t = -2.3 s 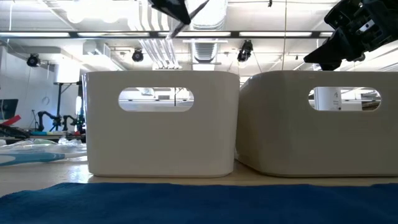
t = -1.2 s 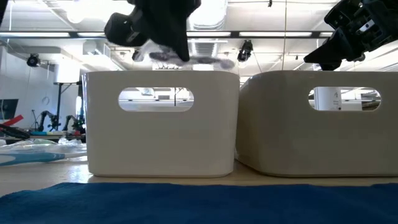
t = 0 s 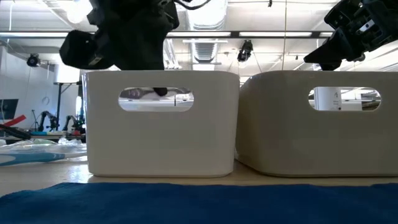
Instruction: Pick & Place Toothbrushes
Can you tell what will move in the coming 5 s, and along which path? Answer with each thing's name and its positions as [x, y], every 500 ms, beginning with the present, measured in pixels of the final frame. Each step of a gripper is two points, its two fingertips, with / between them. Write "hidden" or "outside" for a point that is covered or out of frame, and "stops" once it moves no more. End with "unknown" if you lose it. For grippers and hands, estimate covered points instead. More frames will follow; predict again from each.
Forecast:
purple toothbrush in clear wrapper: [164, 93] hidden hidden hidden [151, 111] stops
robot's left gripper: [157, 96]/[159, 95] [147, 122]/[149, 121] [145, 137]/[153, 134] [154, 120]/[170, 111] [159, 75]/[172, 63] [151, 17]/[160, 7] [118, 17]/[123, 11] [76, 49]/[80, 46] [54, 89]/[62, 88] [50, 112]/[58, 112] [41, 128]/[53, 128]

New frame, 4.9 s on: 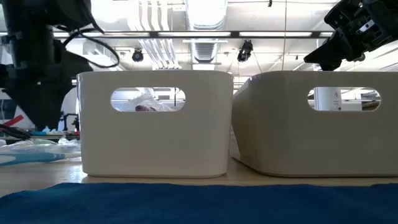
blue toothbrush in clear wrapper: [42, 149] [42, 149] [42, 149] [47, 149] [56, 145] [72, 121] [120, 59] [157, 17] [167, 9] [169, 5] [170, 3]
robot's left gripper: [44, 125]/[54, 125] [39, 140]/[52, 140] [41, 151]/[52, 150] [51, 150]/[54, 149] [70, 145]/[72, 145] [100, 111]/[101, 110] [144, 45]/[144, 44] outside outside outside outside
robot's right gripper: [304, 60]/[304, 60] [304, 60]/[304, 60] [304, 60]/[304, 60] [304, 60]/[304, 60] [304, 60]/[304, 60] [304, 60]/[304, 60] [304, 59]/[304, 59] [293, 24]/[292, 24] [272, 17]/[272, 17] outside [194, 1]/[190, 13]

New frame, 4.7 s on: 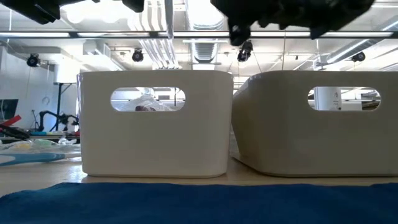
blue toothbrush in clear wrapper: [169, 4] [170, 3] [170, 2] [171, 2] [179, 6] [219, 24] [261, 40] [296, 57] [307, 69] [318, 83] [316, 93]
robot's left gripper: outside outside outside outside outside [161, 8]/outside [142, 21]/[153, 19] [133, 26]/[145, 29] [130, 28]/[141, 32] stops
robot's right gripper: outside/[210, 1] outside/[183, 12] outside/[163, 8] outside outside [229, 40]/[229, 42] [270, 46]/[271, 47] [298, 75]/[300, 76] [314, 81]/[316, 82] [328, 95]/[330, 96] [320, 104]/[322, 104]

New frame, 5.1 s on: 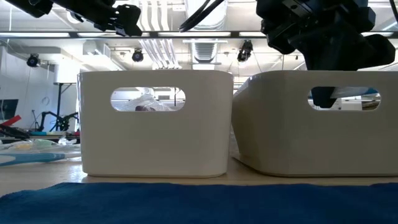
robot's right gripper: [320, 104]/[322, 104] [324, 127]/[326, 128] [323, 127]/[326, 128] [319, 125]/[332, 129] [294, 81]/[309, 91] [317, 62]/[324, 62] [311, 91]/[317, 91] [315, 111]/[326, 110] [310, 118]/[322, 118] [311, 131]/[321, 132] [313, 141]/[324, 143]

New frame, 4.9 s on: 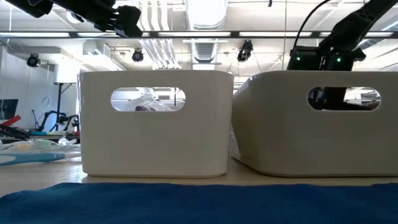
robot's right gripper: [313, 139]/[324, 140] [321, 147]/[329, 148] [324, 147]/[325, 147] [314, 131]/[315, 132] [283, 98]/[284, 98] [262, 99]/[263, 99] [256, 110]/[256, 110] [250, 117]/[250, 118] [250, 134]/[251, 134] [247, 131]/[252, 131] [244, 115]/[253, 117]

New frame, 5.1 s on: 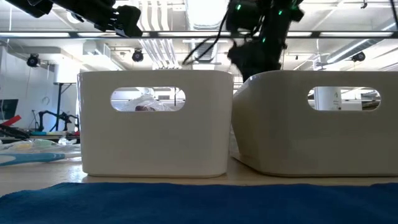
robot's left gripper: [130, 28]/[141, 32] [130, 28]/[141, 32] [130, 28]/[141, 32] [132, 29]/[143, 33] [141, 26]/[151, 28] [146, 24]/[155, 24] [146, 25]/[155, 25] [146, 25]/[155, 25] [146, 26]/[155, 26] [146, 29]/[154, 31] [146, 29]/[155, 30]
robot's right gripper: [246, 105]/[255, 108] [270, 63]/[276, 65] [290, 53]/[291, 54] [313, 58]/[313, 58] [322, 57]/[322, 57] [322, 59]/[322, 59] [322, 59]/[322, 59] [306, 43]/[306, 43] [333, 66]/[333, 66] outside outside

